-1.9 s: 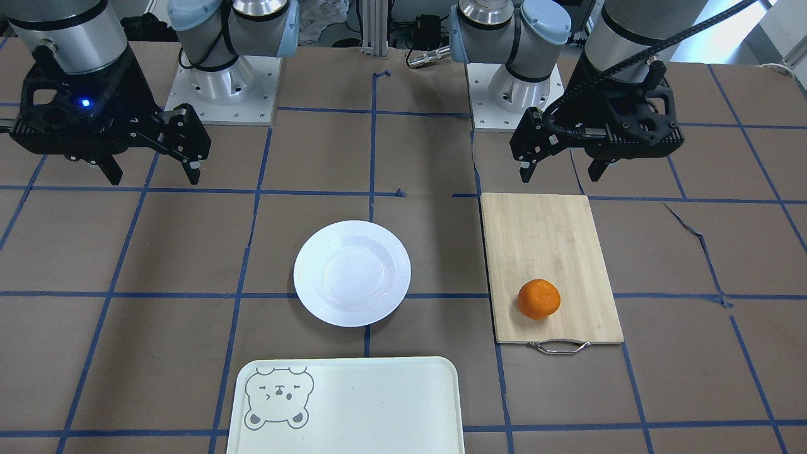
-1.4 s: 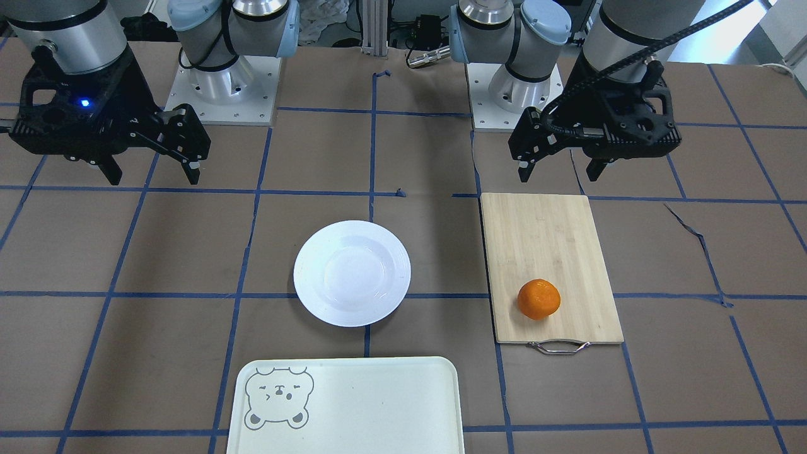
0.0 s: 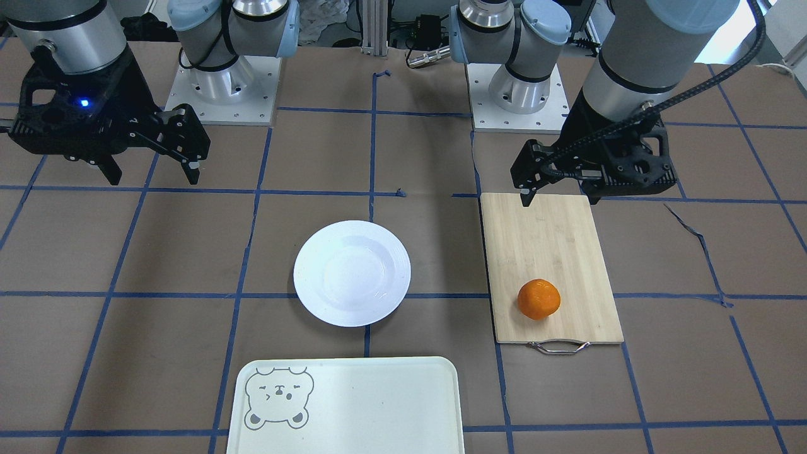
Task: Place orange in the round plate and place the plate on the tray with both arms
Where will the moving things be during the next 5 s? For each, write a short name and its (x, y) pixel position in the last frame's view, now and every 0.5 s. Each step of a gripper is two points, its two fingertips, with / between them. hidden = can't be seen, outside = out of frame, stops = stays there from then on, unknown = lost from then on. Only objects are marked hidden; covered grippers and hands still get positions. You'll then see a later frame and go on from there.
orange: (538, 299) (538, 299) (538, 299) (538, 299) (536, 299) (502, 302) (453, 293) (403, 283) (360, 273) stops
robot's left gripper: (586, 197)/(526, 201) (571, 247)/(517, 252) (561, 283)/(512, 286) (558, 295)/(511, 294) (550, 299)/(514, 299) (523, 300)/(486, 301) (429, 277)/(394, 287) (370, 260)/(335, 272) (397, 265)/(352, 283) (494, 267)/(443, 280) (514, 205)/(456, 212)
robot's right gripper: (193, 180)/(121, 181) (193, 180)/(121, 181) (193, 180)/(121, 181) (193, 180)/(121, 181) (193, 180)/(121, 181) (192, 179)/(119, 180) (179, 176)/(102, 176) (187, 197)/(112, 198) (223, 198)/(157, 205) (266, 236)/(213, 245) (295, 258)/(259, 268)

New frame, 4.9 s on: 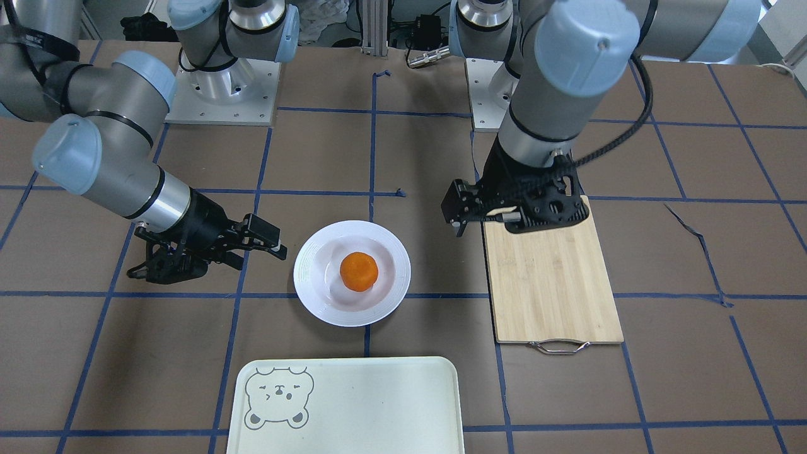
orange: (358, 271) (358, 271) (358, 271) (358, 271) (357, 274) (352, 288) (348, 302) (344, 326) (341, 382) (345, 418) (358, 419)
white round plate: (352, 272) (352, 272) (352, 272) (352, 272) (350, 276) (345, 290) (339, 304) (333, 327) (330, 377) (333, 408) (345, 408)
robot's left gripper: (513, 222)/(456, 231) (508, 173)/(447, 176) (519, 152)/(457, 153) (539, 139)/(477, 140) (544, 133)/(481, 134) stops
robot's right gripper: (285, 256)/(245, 265) (315, 263)/(283, 274) (328, 258)/(300, 270) (330, 262)/(306, 270) (330, 264)/(314, 269) (323, 266)/(320, 267) (319, 271)/(316, 271) (303, 315)/(300, 315) (293, 386)/(290, 385) (303, 398)/(300, 397) (314, 399)/(310, 397)

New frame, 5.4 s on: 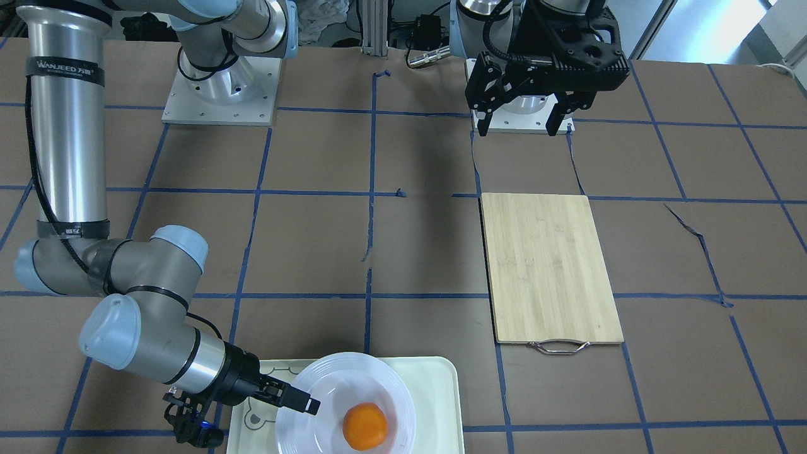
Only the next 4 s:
robot's right gripper: (317, 409)/(296, 401) (279, 421)/(236, 414) (236, 392)/(180, 385) (231, 289)/(168, 287) (223, 217)/(155, 219) (218, 200)/(148, 202) stops

